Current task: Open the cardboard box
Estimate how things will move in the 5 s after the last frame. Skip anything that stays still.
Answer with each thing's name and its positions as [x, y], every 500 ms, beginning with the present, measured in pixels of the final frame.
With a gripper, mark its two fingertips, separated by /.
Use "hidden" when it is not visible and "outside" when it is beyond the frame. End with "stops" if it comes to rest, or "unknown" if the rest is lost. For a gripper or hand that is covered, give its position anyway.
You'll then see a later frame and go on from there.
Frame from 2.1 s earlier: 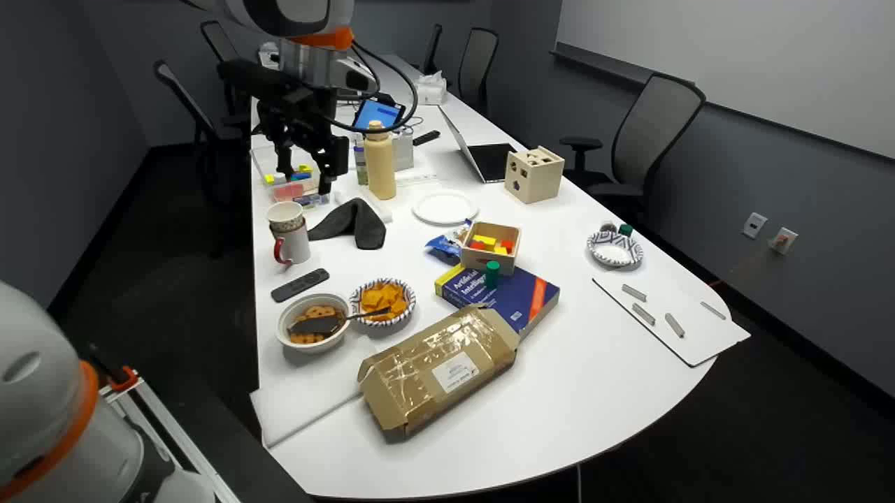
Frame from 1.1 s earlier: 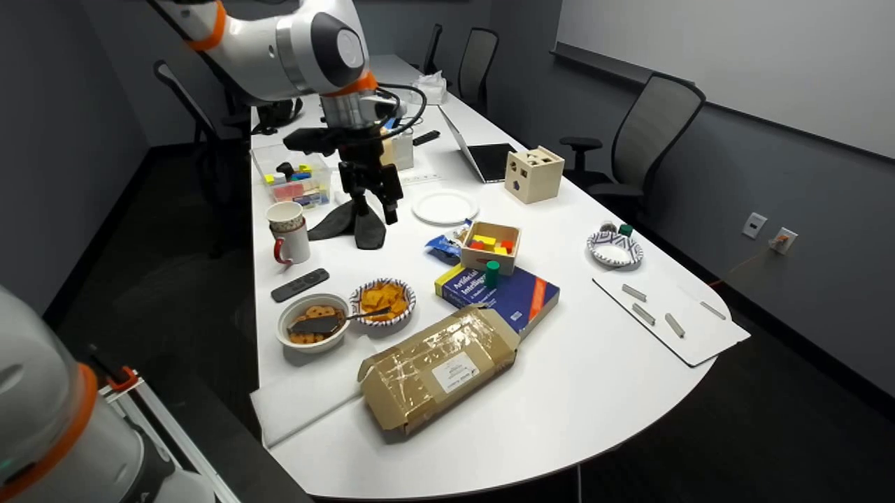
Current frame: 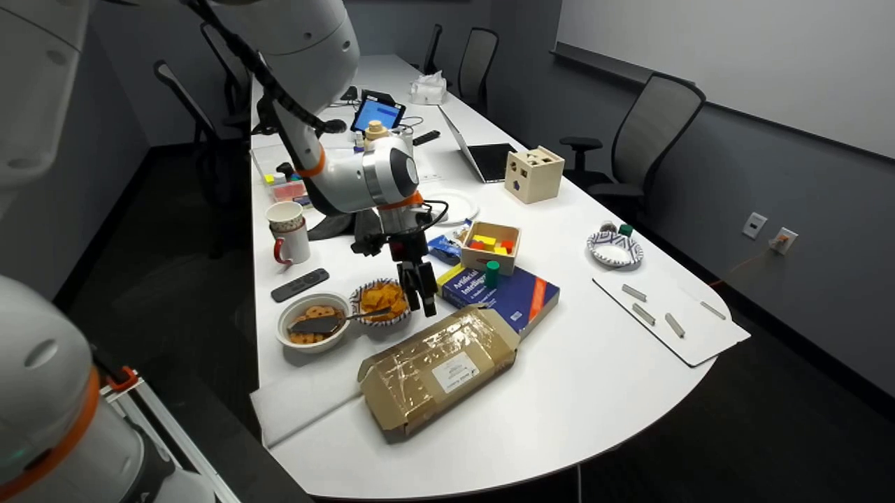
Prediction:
gripper: [432, 314]/[417, 309] [435, 337]/[421, 334] [436, 336]/[424, 338] [434, 330]/[423, 339] [435, 321]/[425, 333] [438, 301]/[429, 313] [441, 293]/[432, 305] [436, 313]/[430, 311] [423, 328]/[417, 318] [421, 345]/[414, 336] [422, 345]/[415, 345]

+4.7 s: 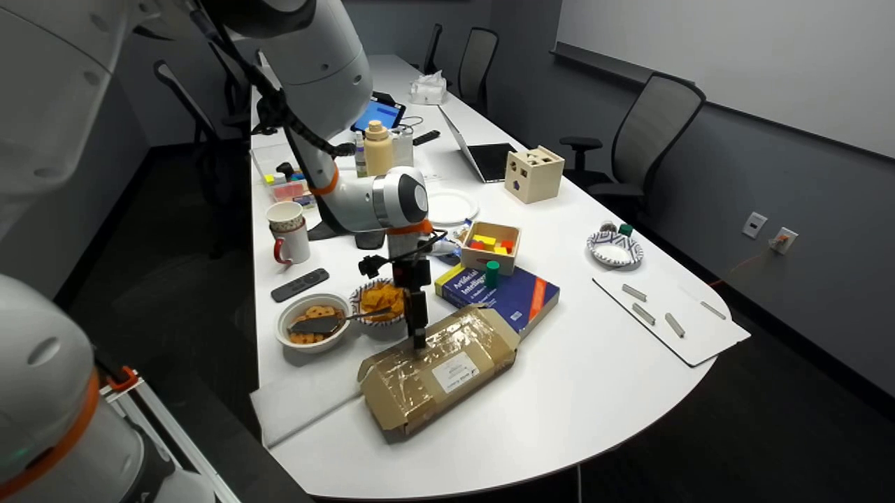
brown cardboard box: [438, 370] [438, 367] [439, 363] [443, 361] [449, 362] [455, 370] [465, 384] [468, 392] stops
gripper: [421, 347]/[415, 341] [424, 341]/[417, 344] [430, 330]/[423, 337] [444, 331]/[439, 339] [457, 335]/[457, 344] [467, 364]/[473, 370] [477, 416]/[489, 414] [478, 439]/[494, 421] [478, 445]/[496, 419] [479, 432]/[499, 405] [475, 432]/[498, 406]

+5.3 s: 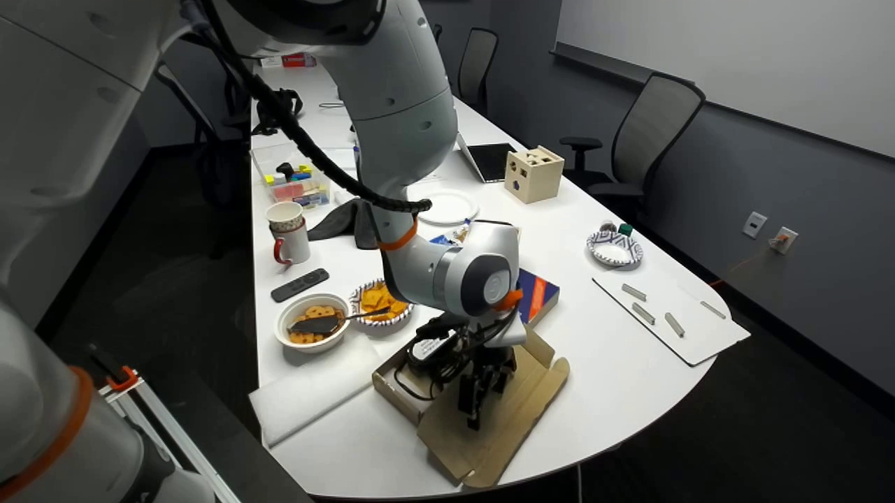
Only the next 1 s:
brown cardboard box: [468, 397] [464, 376] [464, 374]
gripper: [474, 427]/[497, 402] [478, 378]/[497, 357] [478, 305]/[492, 284]

